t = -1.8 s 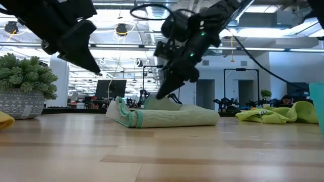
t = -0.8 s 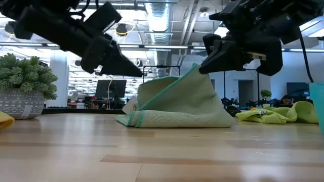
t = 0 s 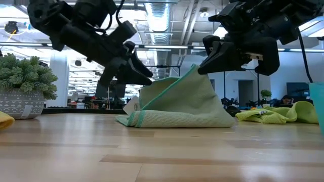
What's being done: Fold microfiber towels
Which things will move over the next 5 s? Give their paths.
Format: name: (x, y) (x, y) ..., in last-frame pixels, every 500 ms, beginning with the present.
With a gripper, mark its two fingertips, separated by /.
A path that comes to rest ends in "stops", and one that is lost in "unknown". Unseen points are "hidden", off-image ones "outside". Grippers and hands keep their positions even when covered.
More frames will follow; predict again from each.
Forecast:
pale green microfiber towel: (178, 103) (178, 104) (179, 105) (180, 106) (181, 106) (183, 106) (185, 105) (186, 106) (187, 107) (190, 105) (193, 100)
robot's left gripper: (152, 76)/(151, 84) (149, 88)/(148, 91) (150, 68)/(150, 68) (154, 75)/(149, 83) (153, 101)/(150, 110) (162, 93)/(162, 94) (186, 93)/(186, 101) (210, 89)/(221, 104) (196, 95)/(207, 111) (193, 99)/(204, 113) (188, 90)/(199, 104)
robot's right gripper: (199, 72)/(198, 72) (200, 75)/(200, 74) (205, 79)/(205, 79) (209, 79)/(208, 79) (209, 79)/(208, 79) (217, 73)/(217, 73) (224, 75)/(223, 75) (224, 76)/(223, 76) (226, 79)/(226, 78) (222, 66)/(222, 66) (228, 58)/(228, 58)

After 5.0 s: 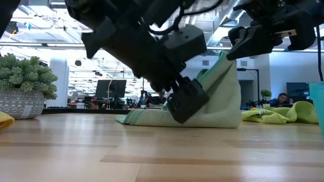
pale green microfiber towel: (193, 100) (191, 99) (170, 79) (166, 84) (162, 89) (162, 88) (164, 88) (166, 95) (170, 94) (167, 98) (165, 99)
robot's left gripper: (188, 90)/(199, 104) (176, 92)/(177, 93) (136, 39)/(136, 39) (129, 16)/(129, 15) (109, 82)/(109, 82) (126, 38)/(126, 38) (130, 60)/(130, 60) (131, 95)/(131, 95) (143, 86)/(143, 86) (142, 86)/(142, 86) (130, 90)/(130, 90)
robot's right gripper: (228, 58)/(228, 58) (227, 56)/(227, 56) (203, 42)/(202, 42) (206, 28)/(205, 29) (181, 77)/(180, 77) (207, 46)/(206, 46) (224, 75)/(212, 76) (233, 45)/(205, 57) (200, 43)/(184, 55) (193, 79)/(187, 77) (222, 49)/(218, 50)

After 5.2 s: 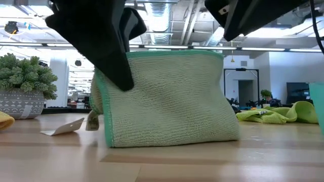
pale green microfiber towel: (164, 99) (164, 99) (165, 99) (174, 78) (208, 61) (185, 58) (171, 48) (172, 38) (165, 51) (162, 74) (156, 86)
robot's left gripper: (129, 90)/(129, 90) (129, 90)/(129, 90) (129, 90)/(129, 90) (131, 62)/(131, 62) outside outside outside outside outside (128, 33)/(128, 33) (105, 18)/(105, 18)
robot's right gripper: (240, 35)/(225, 40) (241, 84)/(218, 81) (226, 77)/(205, 74) (247, 48)/(241, 48) outside outside outside outside outside (212, 40)/(211, 41) (271, 40)/(266, 41)

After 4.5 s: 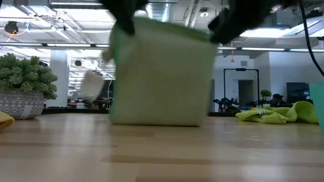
pale green microfiber towel: (162, 74) (156, 86) (150, 99) (145, 107) (142, 108) (143, 115) (144, 117) (145, 118) (144, 119) (142, 119) (139, 119)
robot's left gripper: (128, 33)/(128, 33) (105, 18)/(105, 18) (105, 88)/(105, 88) (108, 89)/(108, 89) (107, 92)/(107, 92) (111, 111)/(111, 111) (111, 113)/(109, 114) (124, 83)/(122, 82) (105, 114)/(105, 114) (109, 109)/(109, 109) (108, 127)/(108, 127)
robot's right gripper: (212, 40)/(211, 41) (271, 40)/(266, 41) (179, 77)/(179, 77) (178, 87)/(178, 87) (178, 99)/(178, 99) (173, 104)/(173, 104) (169, 110)/(168, 109) (178, 91)/(175, 93) (180, 113)/(180, 113) (180, 101)/(180, 101) (176, 118)/(176, 118)

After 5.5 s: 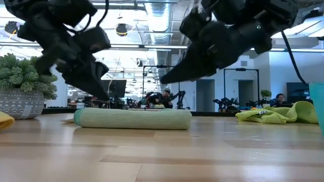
pale green microfiber towel: (133, 119) (133, 119) (133, 120) (135, 119) (141, 116) (145, 114) (151, 101) (159, 97) (169, 104) (192, 133) (190, 135)
robot's left gripper: (108, 101)/(108, 101) (116, 99)/(109, 99) (102, 122)/(90, 130) (89, 130)/(84, 133) (86, 109)/(79, 109) (116, 104)/(112, 105) (125, 131)/(125, 131) (106, 119)/(105, 119) (123, 95)/(122, 94) (124, 86)/(124, 85) (121, 128)/(121, 128)
robot's right gripper: (163, 83)/(163, 84) (163, 84)/(157, 87) (143, 130)/(143, 124) (149, 131)/(149, 129) (167, 106)/(167, 107) (175, 105)/(174, 105) (177, 55)/(176, 56) (183, 76)/(182, 77) (201, 68)/(199, 69) (255, 57)/(209, 71) (221, 91)/(184, 95)

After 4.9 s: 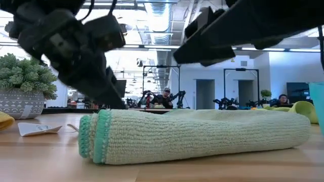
pale green microfiber towel: (192, 133) (182, 141) (176, 121) (170, 102) (162, 103) (155, 108) (147, 112) (148, 114) (149, 115) stops
robot's left gripper: (126, 110)/(125, 110) (121, 129)/(121, 129) (126, 128)/(126, 128) (122, 118)/(121, 117) (113, 125)/(113, 126) (98, 111)/(98, 111) (101, 122)/(101, 122) (113, 128)/(113, 128) (108, 101)/(108, 101) (121, 70)/(121, 70) (109, 126)/(109, 126)
robot's right gripper: (211, 48)/(180, 63) (209, 176)/(176, 156) (195, 110)/(192, 110) (163, 53)/(162, 55) (143, 80)/(142, 82) (148, 99)/(147, 100) (135, 98)/(134, 99) (136, 109)/(135, 110) (135, 101)/(131, 108) (158, 70)/(154, 75) (164, 103)/(164, 104)

